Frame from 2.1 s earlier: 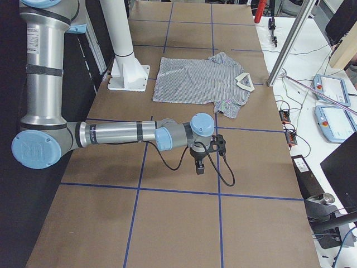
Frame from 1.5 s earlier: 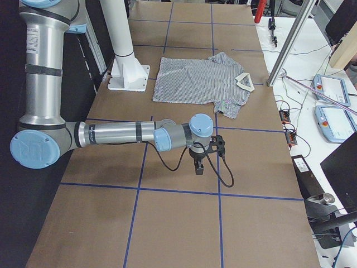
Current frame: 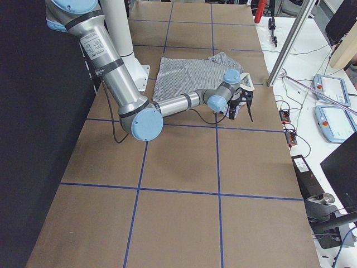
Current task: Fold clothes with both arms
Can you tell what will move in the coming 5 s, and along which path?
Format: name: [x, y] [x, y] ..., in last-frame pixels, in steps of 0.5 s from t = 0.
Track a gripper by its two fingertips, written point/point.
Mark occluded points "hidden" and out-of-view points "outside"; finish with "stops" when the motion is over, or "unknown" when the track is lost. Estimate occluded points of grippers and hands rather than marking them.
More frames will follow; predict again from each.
robot's left gripper: outside/[206, 4] [208, 0]/[206, 4] outside/[206, 4] outside/[206, 4] outside/[206, 4] outside/[206, 3] [209, 0]/[207, 4] [216, 16]/[215, 20] [222, 40]/[222, 45] [223, 51]/[224, 55] [223, 54]/[223, 55]
robot's right gripper: [237, 108]/[234, 119] [237, 114]/[235, 121] [236, 116]/[236, 116] [233, 100]/[233, 100] [231, 92]/[231, 92] [234, 92]/[234, 92] [236, 84]/[235, 89] [229, 76]/[227, 88] [224, 83]/[221, 96] stops

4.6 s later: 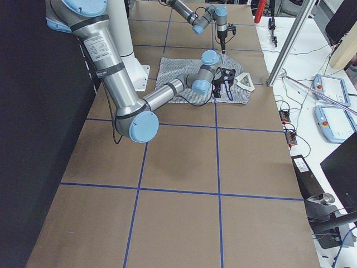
robot's left gripper: [223, 51]/[224, 55] [223, 54]/[223, 55] [224, 54]/[224, 54] [228, 58]/[228, 58] [229, 68]/[229, 68] [227, 68]/[228, 69] [215, 57]/[216, 60] [212, 56]/[213, 58] stops
robot's right gripper: [222, 84]/[220, 97] [222, 84]/[219, 97] [222, 83]/[219, 96] [222, 83]/[220, 96] [222, 83]/[219, 95] [220, 82]/[217, 95] [194, 75]/[189, 86] [166, 81]/[158, 89] [158, 91]/[151, 97] [158, 97]/[152, 102] [158, 98]/[153, 102]

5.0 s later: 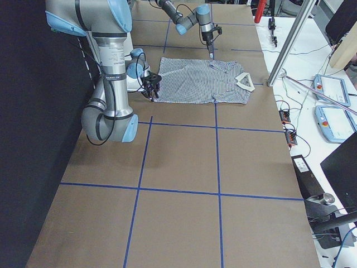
striped polo shirt: [201, 82] [201, 82] [201, 82] [201, 82] [201, 82] [201, 82] [200, 82] [198, 81] [201, 81] [206, 82] [211, 82]
robot's left gripper: [211, 56]/[212, 59] [211, 56]/[212, 59] [201, 53]/[202, 55] [174, 52]/[176, 56] [165, 56]/[167, 60] [163, 57]/[164, 61] [163, 60]/[163, 60] [161, 57]/[161, 57] [160, 48]/[160, 48] [182, 50]/[182, 50] [208, 51]/[208, 51]
robot's right gripper: [158, 98]/[153, 102] [156, 99]/[156, 99] [157, 96]/[156, 96] [157, 95]/[157, 95] [156, 96]/[156, 96] [156, 96]/[156, 96] [156, 96]/[156, 96] [152, 93]/[152, 93] [156, 86]/[156, 87] [176, 84]/[176, 84] [207, 93]/[207, 93]

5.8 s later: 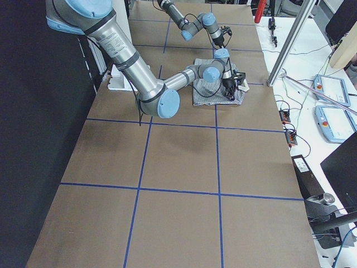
robot's right gripper: [233, 100]/[233, 100] [237, 99]/[237, 99] [237, 99]/[237, 99] [234, 96]/[234, 96] [229, 94]/[229, 94] [232, 97]/[232, 97] [236, 100]/[236, 100] [237, 102]/[237, 102] [238, 102]/[237, 103] [238, 93]/[235, 99] [214, 96]/[211, 103]

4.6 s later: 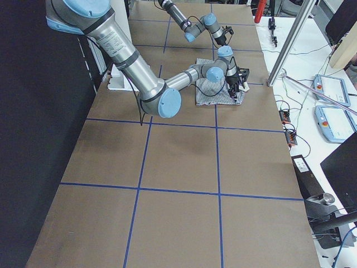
striped polo shirt: [220, 82] [220, 82] [220, 82] [218, 83] [209, 85] [201, 88] [191, 90] [181, 92] [173, 94] stops
robot's left gripper: [230, 55]/[230, 56] [228, 53]/[228, 54] [228, 53]/[228, 54] [228, 53]/[228, 54] [228, 53]/[228, 54] [227, 54]/[228, 54] [221, 56]/[222, 56] [211, 55]/[212, 55] [190, 60]/[191, 61] [178, 66]/[179, 68] [177, 67]/[179, 69]
robot's right gripper: [236, 93]/[234, 99] [212, 96]/[208, 103] [203, 99]/[198, 105] [200, 100]/[196, 106] [198, 102]/[198, 102] [177, 96]/[177, 96] [140, 93]/[140, 93] [136, 91]/[133, 97] [164, 81]/[157, 92] [177, 84]/[169, 95] [178, 86]/[170, 97]

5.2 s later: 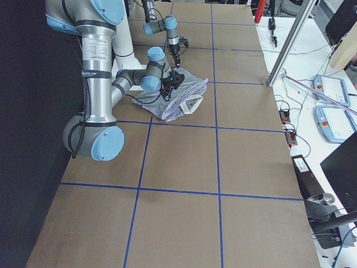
striped polo shirt: [173, 94] [175, 92] [183, 88] [201, 80] stops
robot's left gripper: [178, 67]/[179, 69] [180, 66]/[180, 66] [199, 59]/[199, 59] [229, 61]/[229, 61] [232, 59]/[233, 60] [220, 52]/[221, 53] stops
robot's right gripper: [178, 86]/[170, 97] [179, 87]/[171, 98] [179, 86]/[171, 97] [180, 85]/[172, 96] [184, 80]/[176, 91] [181, 75]/[175, 84] [175, 75]/[173, 84] [174, 80]/[174, 87] [175, 85]/[175, 92] [175, 91]/[176, 99] [183, 83]/[184, 90]

